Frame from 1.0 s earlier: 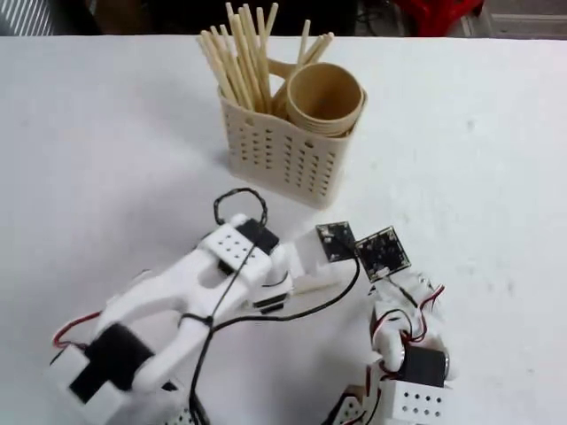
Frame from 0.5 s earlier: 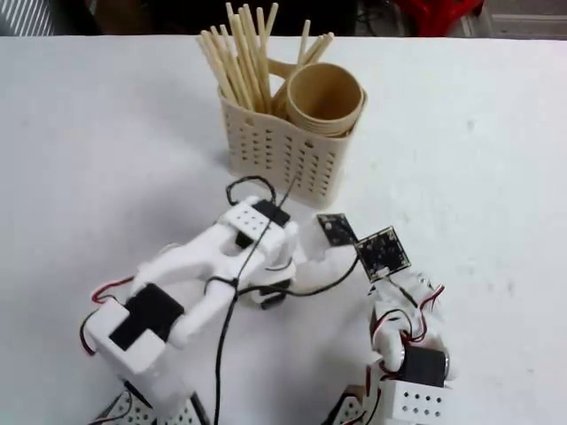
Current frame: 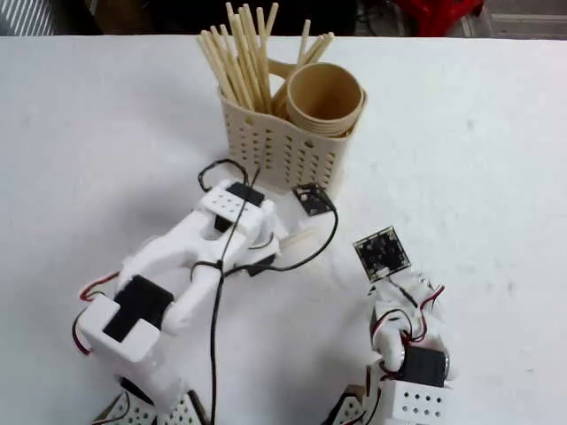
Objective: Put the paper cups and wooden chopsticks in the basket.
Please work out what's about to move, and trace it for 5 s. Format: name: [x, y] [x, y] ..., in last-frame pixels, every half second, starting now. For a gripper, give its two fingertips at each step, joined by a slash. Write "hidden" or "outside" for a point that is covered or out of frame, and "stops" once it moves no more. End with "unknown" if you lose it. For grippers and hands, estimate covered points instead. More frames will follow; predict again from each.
wooden chopstick: [259, 251] hidden hidden hidden hidden hidden hidden [284, 86] stops
left gripper: [247, 255]/[252, 269] [236, 234]/[242, 244] [231, 192]/[240, 198] [238, 119]/[250, 124] [244, 46]/[261, 49] [231, 51]/[248, 53] [205, 109]/[220, 110] [178, 166]/[192, 167] [146, 224]/[159, 223] [144, 262]/[158, 265] [144, 266]/[159, 268]

